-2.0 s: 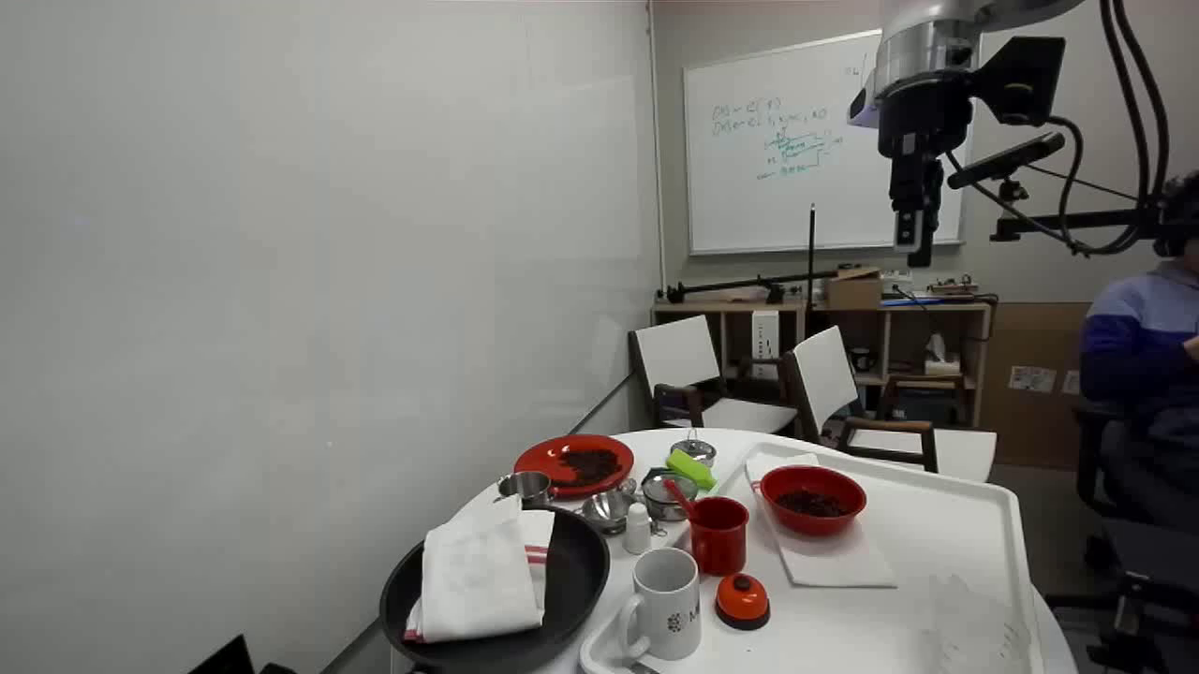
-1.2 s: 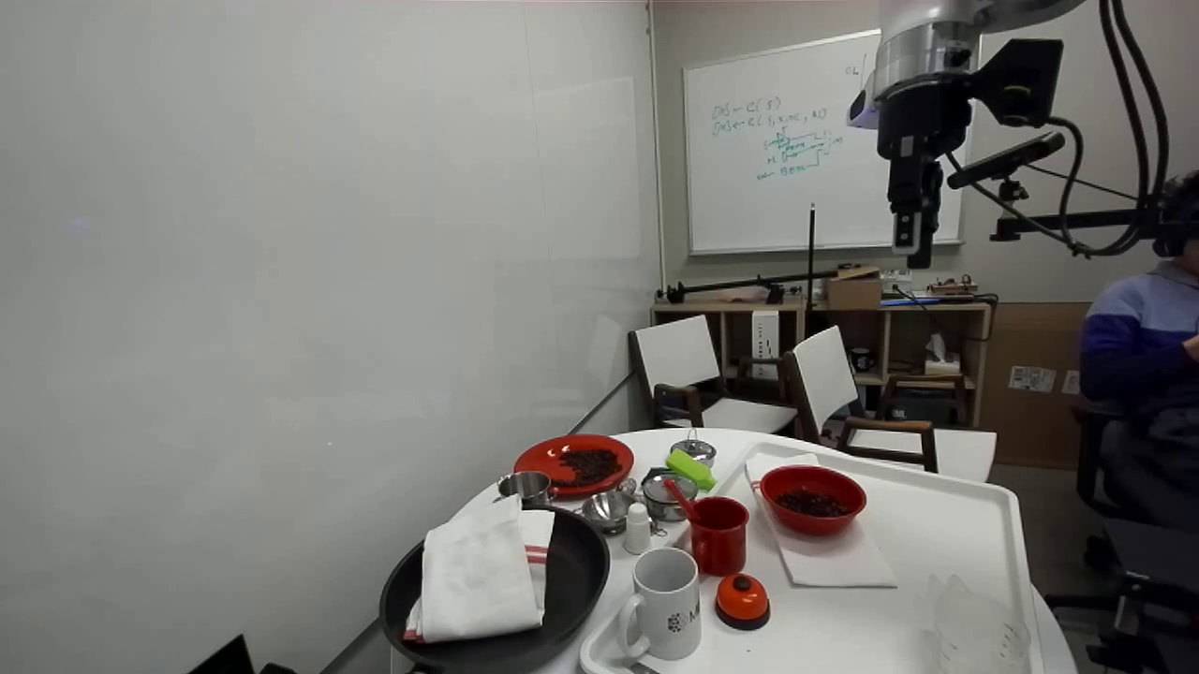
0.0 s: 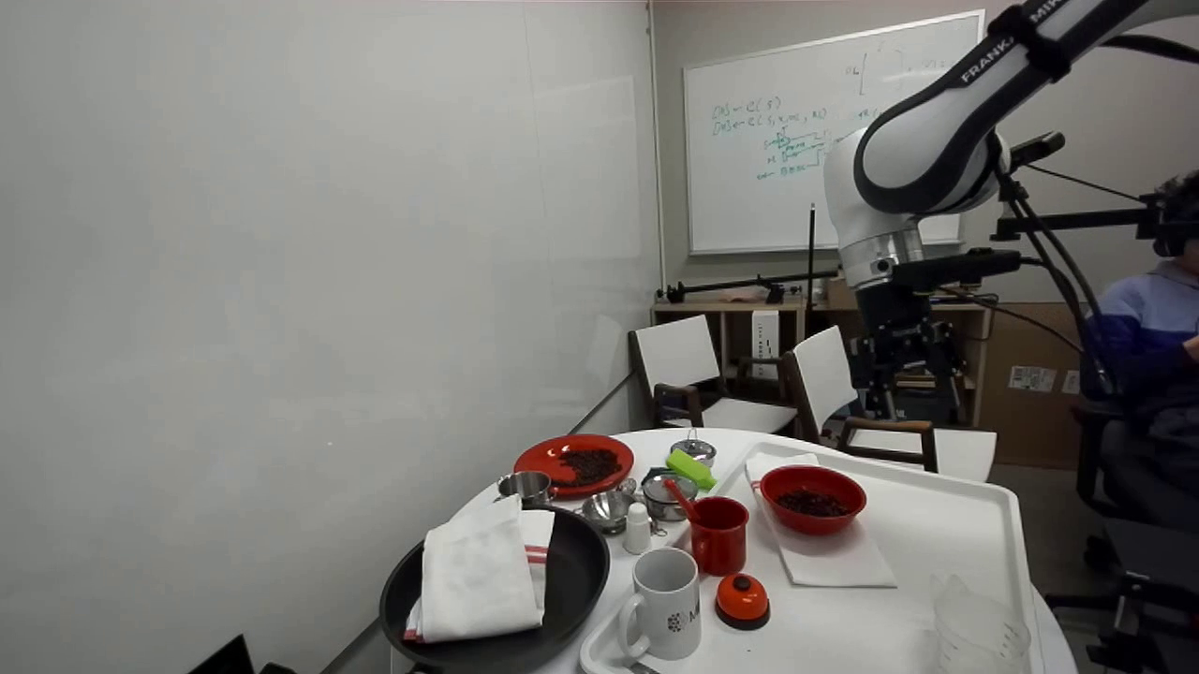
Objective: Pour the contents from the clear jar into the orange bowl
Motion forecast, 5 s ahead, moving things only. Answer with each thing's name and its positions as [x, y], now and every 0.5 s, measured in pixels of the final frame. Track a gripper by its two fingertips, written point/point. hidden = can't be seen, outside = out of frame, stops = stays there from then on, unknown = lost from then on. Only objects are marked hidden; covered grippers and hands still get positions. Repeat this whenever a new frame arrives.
clear plastic measuring jar: [978, 633] [978, 633] [978, 633] [978, 633] [978, 633] [978, 633] [978, 633] [978, 634] [978, 636] [973, 633] [913, 564]
gripper: [948, 409]/[892, 424] [985, 463]/[918, 479] [994, 507]/[922, 519] [969, 524]/[904, 537] [965, 540]/[904, 555] [979, 566]/[916, 583] [981, 580]/[914, 594] [977, 590]/[912, 598] [959, 604]/[933, 607] [955, 601]/[933, 603] [899, 525]/[880, 526]

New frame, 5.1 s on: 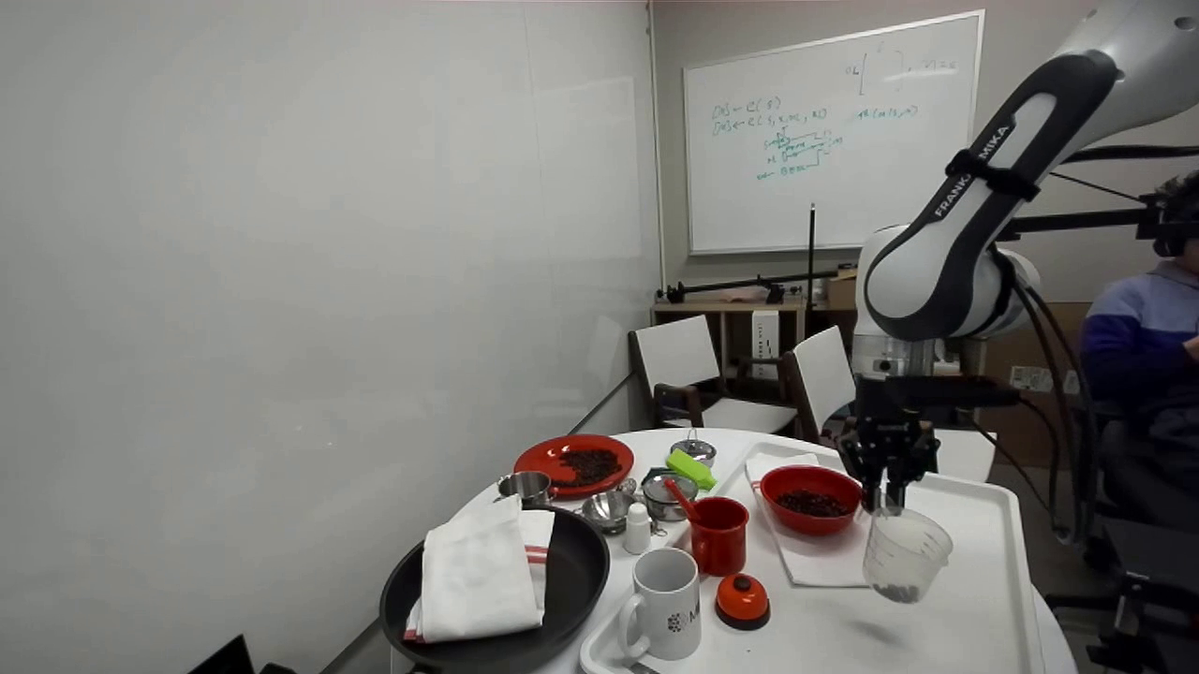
clear plastic measuring jar: [905, 554] [871, 476] [846, 424] [834, 411] [823, 398] [819, 389] [823, 385] [826, 384] hidden hidden hidden
gripper: [890, 513]/[872, 514] [847, 429]/[833, 432] [818, 383]/[806, 388] [806, 379]/[794, 384] [817, 373]/[803, 378] [796, 357]/[783, 363] [799, 351]/[787, 360] [800, 347]/[789, 358] [794, 334]/[783, 346] [792, 314]/[781, 325] [793, 299]/[783, 311]

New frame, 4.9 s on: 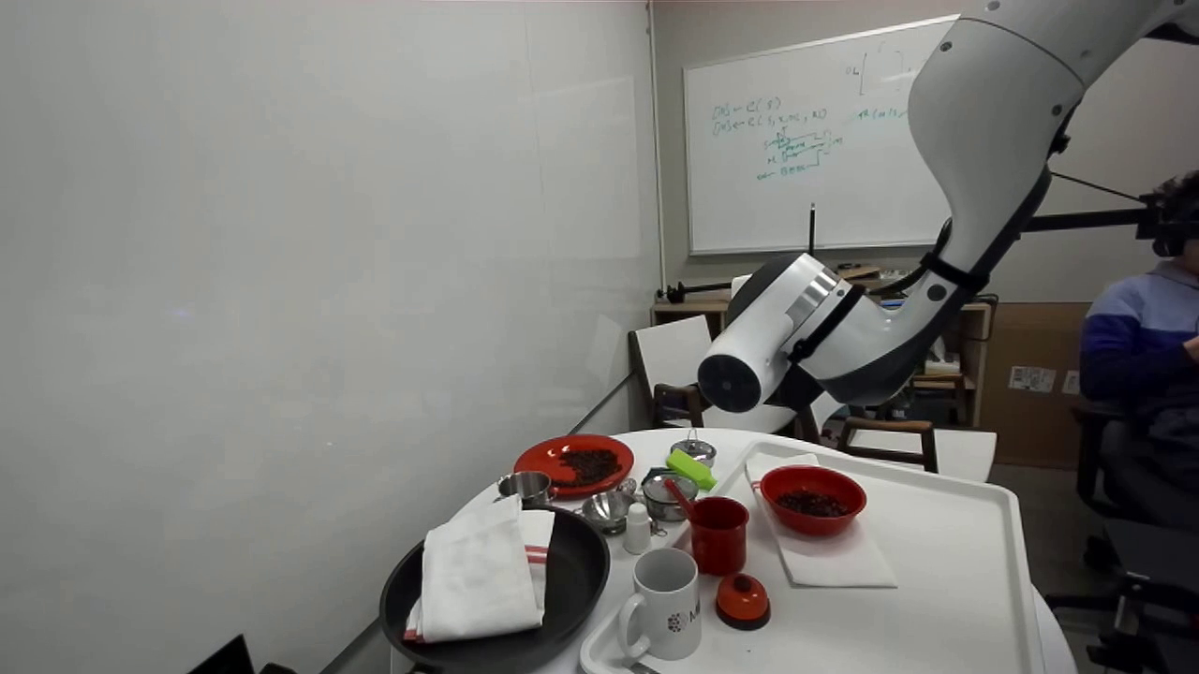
clear plastic measuring jar: hidden hidden hidden hidden [826, 387] [830, 388] [845, 415] [885, 469] [914, 523] [904, 552] [898, 572]
gripper: [793, 300]/[782, 312] [791, 298]/[781, 309] [789, 299]/[778, 310] [794, 317]/[785, 329] [801, 349]/[793, 362] [799, 357]/[791, 371] [813, 385]/[804, 397] [850, 440]/[843, 451] [882, 488]/[870, 496] [874, 513]/[860, 520] [872, 532]/[858, 539]

